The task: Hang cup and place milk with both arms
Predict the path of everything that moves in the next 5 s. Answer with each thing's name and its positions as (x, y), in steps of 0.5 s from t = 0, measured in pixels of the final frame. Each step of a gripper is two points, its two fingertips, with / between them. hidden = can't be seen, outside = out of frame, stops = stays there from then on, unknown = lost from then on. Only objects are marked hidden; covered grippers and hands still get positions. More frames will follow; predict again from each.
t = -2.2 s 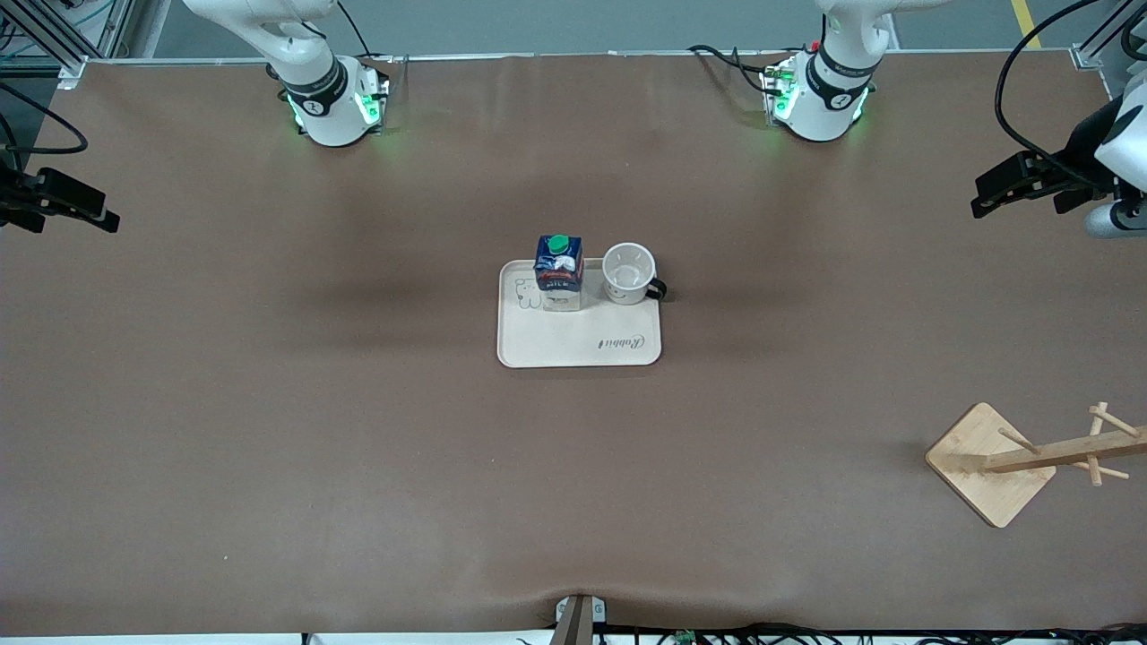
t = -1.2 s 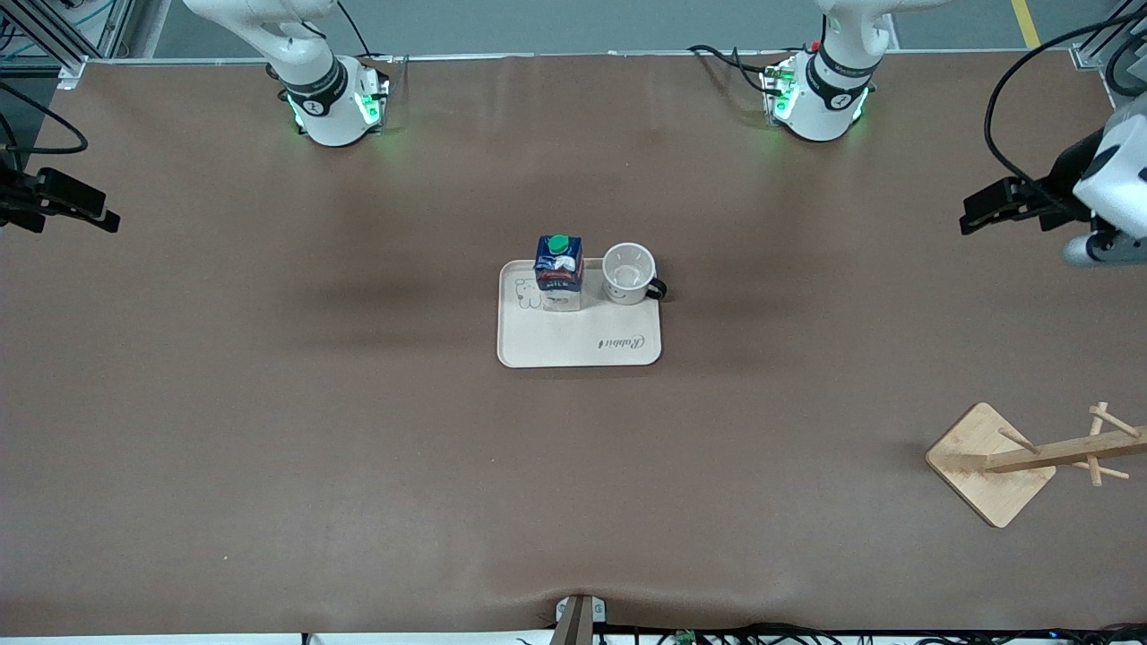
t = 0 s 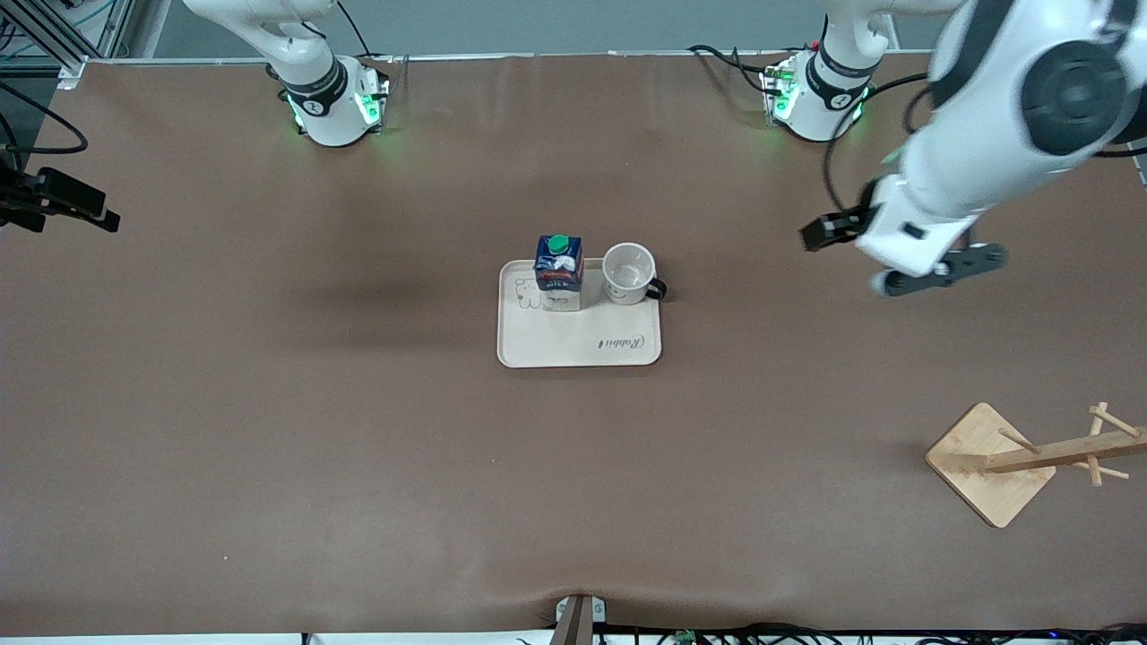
white smiley mug with black handle: (629, 274) (629, 274) (629, 274) (629, 274) (629, 274) (629, 274) (629, 274) (640, 278) (661, 285) (682, 292) (744, 298)
robot's left gripper: (817, 244)/(882, 226) (690, 251)/(745, 224) (644, 259)/(689, 229) (625, 255)/(663, 222) (626, 262)/(658, 227) (628, 267)/(658, 233) (630, 267)/(655, 240) (639, 258)/(644, 253) (638, 263)/(641, 260) (679, 276)/(681, 273) (762, 280)/(765, 278)
robot's right gripper: (46, 225)/(115, 225) (46, 225)/(115, 225) (46, 225)/(115, 225) (46, 225)/(115, 225) (46, 225)/(115, 225) (46, 225)/(115, 225) (57, 232)/(125, 231) (70, 248)/(140, 242) (109, 270)/(174, 262) (133, 255)/(195, 247) (162, 264)/(223, 254)

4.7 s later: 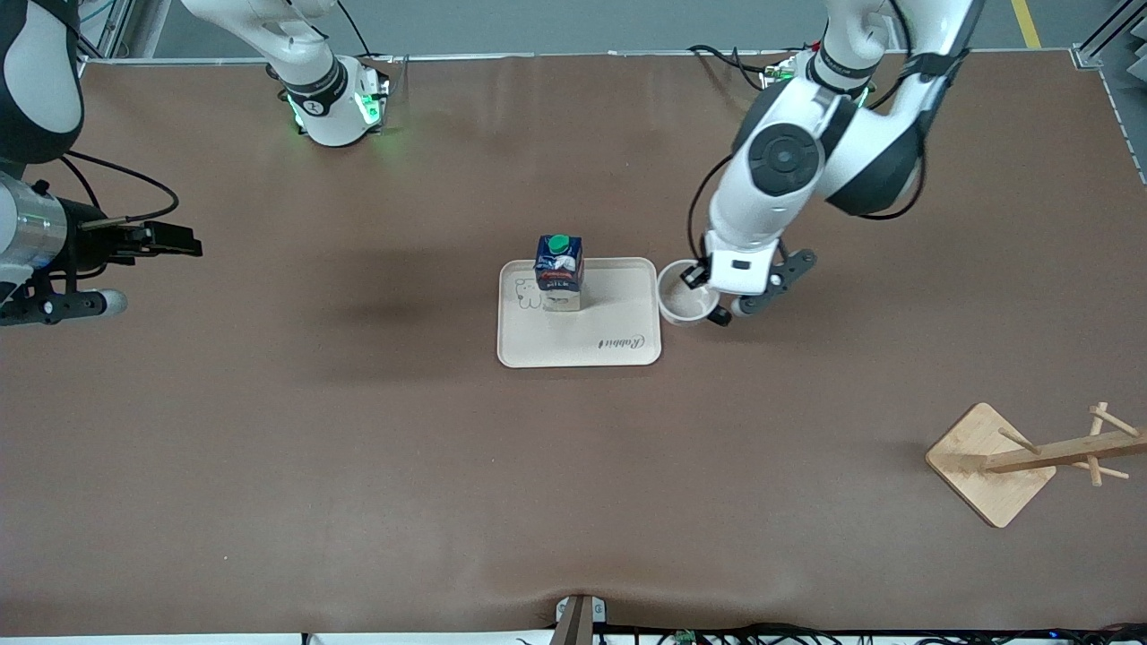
white smiley mug with black handle: (688, 294) (771, 300) (859, 307) (957, 309) (1020, 317) (1043, 330) (1062, 346) (1076, 359) (1085, 367) (1096, 373) (1087, 431)
blue milk carton with green cap: (559, 272) (559, 272) (559, 272) (559, 272) (559, 272) (559, 272) (559, 272) (560, 274) (561, 277) (531, 284) (439, 293)
robot's left gripper: (704, 277)/(708, 274) (793, 285)/(797, 283) (893, 300)/(897, 299) (1002, 303)/(1008, 304) (1065, 322)/(1071, 324) (1090, 336)/(1095, 338) (1102, 354)/(1108, 356) (1126, 365)/(1132, 367) (1135, 373)/(1141, 375) outside (1137, 379)/outside
robot's right gripper: (135, 257)/(197, 248) (198, 261)/(257, 248) (319, 225)/(379, 223) (425, 225)/(484, 225) (519, 239)/(572, 243) (521, 252)/(572, 262) (528, 255)/(578, 265) (545, 258)/(586, 271) (544, 260)/(574, 275) (502, 258)/(526, 273) (411, 279)/(434, 297)

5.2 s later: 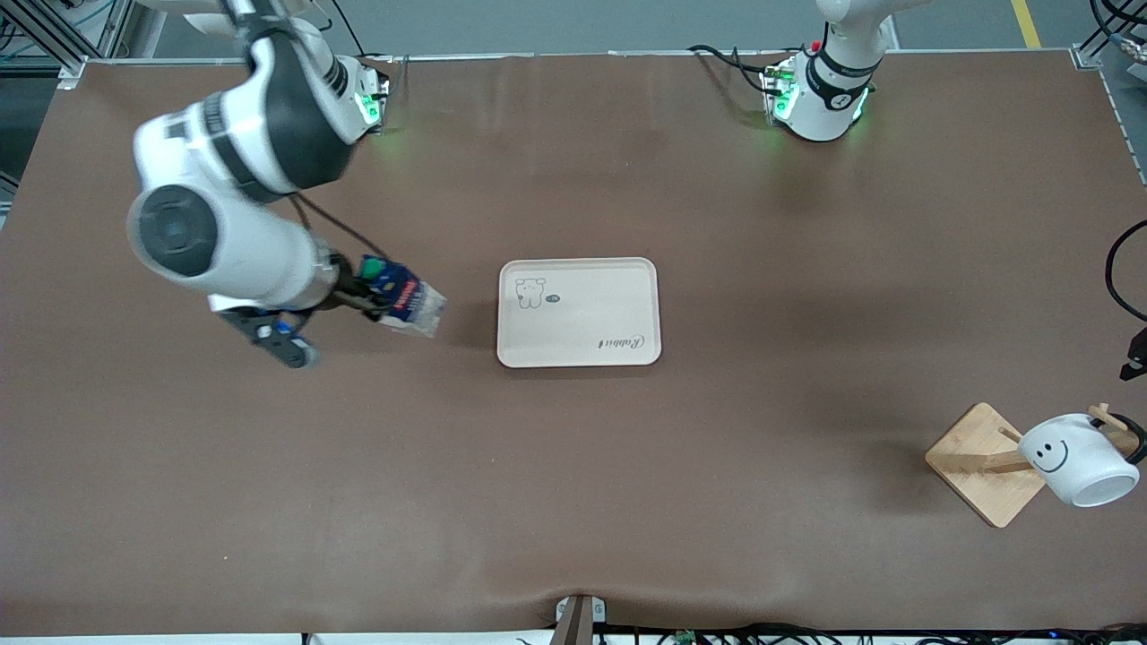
white smiley mug with black handle: (1081, 459) (1072, 427) (1073, 412) (1070, 428) stops
blue milk carton with green cap: (401, 296) (271, 296) (237, 312) (229, 306) stops
robot's left gripper: (1128, 375)/outside (1056, 334)/(1130, 349) (991, 295)/(1060, 292) (959, 263)/(1029, 258) (933, 247)/(1003, 243) (936, 248)/(1006, 244) (936, 249)/(1006, 244) (937, 250)/(1007, 245) stops
robot's right gripper: (355, 285)/(380, 302) (218, 293)/(246, 305) (184, 309)/(212, 316) (178, 302)/(204, 308) (176, 296)/(210, 304) (170, 291)/(218, 303) (165, 282)/(215, 295) (117, 285)/(176, 295) outside/(81, 328) (23, 283)/(107, 274) (40, 236)/(109, 229)

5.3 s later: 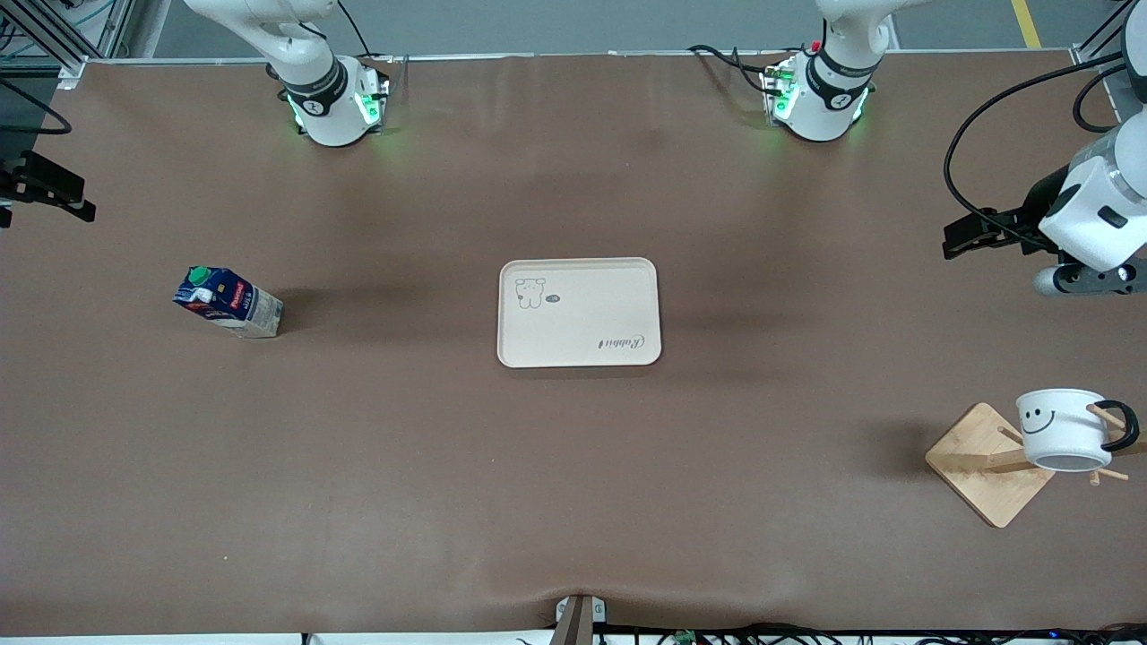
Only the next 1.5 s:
robot's left gripper: (948, 252)/(1020, 248) (948, 254)/(1020, 248) (977, 229)/(1052, 220) (967, 221)/(1041, 213)

